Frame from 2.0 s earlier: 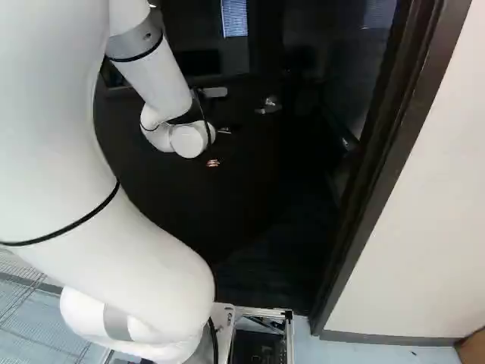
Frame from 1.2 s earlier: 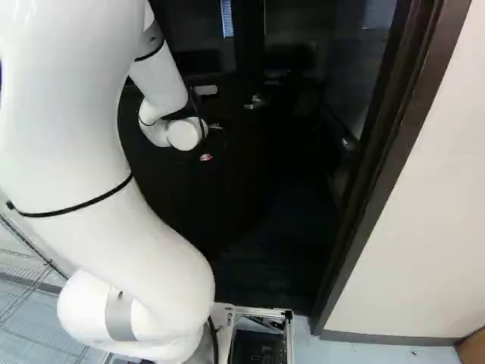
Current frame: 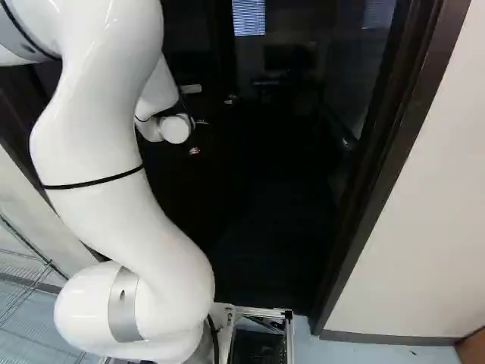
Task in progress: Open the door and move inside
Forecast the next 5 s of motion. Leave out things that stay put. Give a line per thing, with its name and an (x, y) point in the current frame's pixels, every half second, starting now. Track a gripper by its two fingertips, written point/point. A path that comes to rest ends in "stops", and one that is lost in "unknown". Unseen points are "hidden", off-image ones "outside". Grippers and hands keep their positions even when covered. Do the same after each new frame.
dark brown door: (158, 127) (151, 125) (144, 123) (136, 122) (128, 121) (121, 121) (116, 121) (113, 121) stops
robot gripper: (187, 103)/(193, 103) (182, 103)/(187, 103) (175, 103)/(180, 103) (167, 103)/(173, 103) (161, 103)/(166, 103) (155, 103)/(160, 103) (154, 103)/(159, 103) (156, 103)/(161, 103) (159, 104)/(165, 104) (163, 104)/(168, 104) (166, 105)/(171, 105)

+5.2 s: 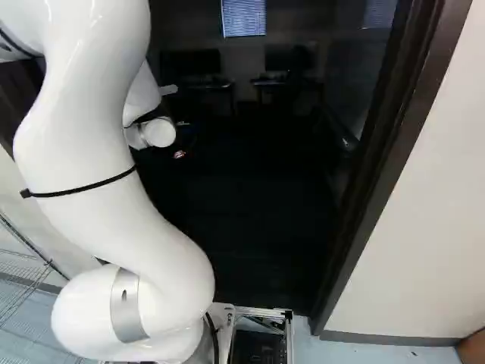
robot gripper: (167, 105)/(173, 105) (171, 108)/(177, 108) (180, 111)/(186, 111) (192, 113)/(198, 113) (199, 115)/(205, 115) (203, 123)/(210, 123) (207, 134)/(214, 134) (211, 146)/(219, 146) (213, 155)/(221, 155) stops

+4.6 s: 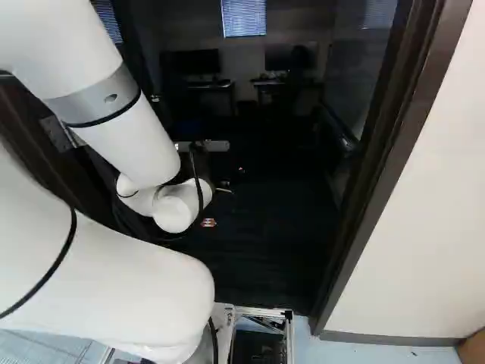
dark brown door: (111, 121) (109, 122) (99, 134) (89, 147) (79, 159) (74, 174) (69, 189) (64, 203) (61, 214) (55, 230) (49, 249)

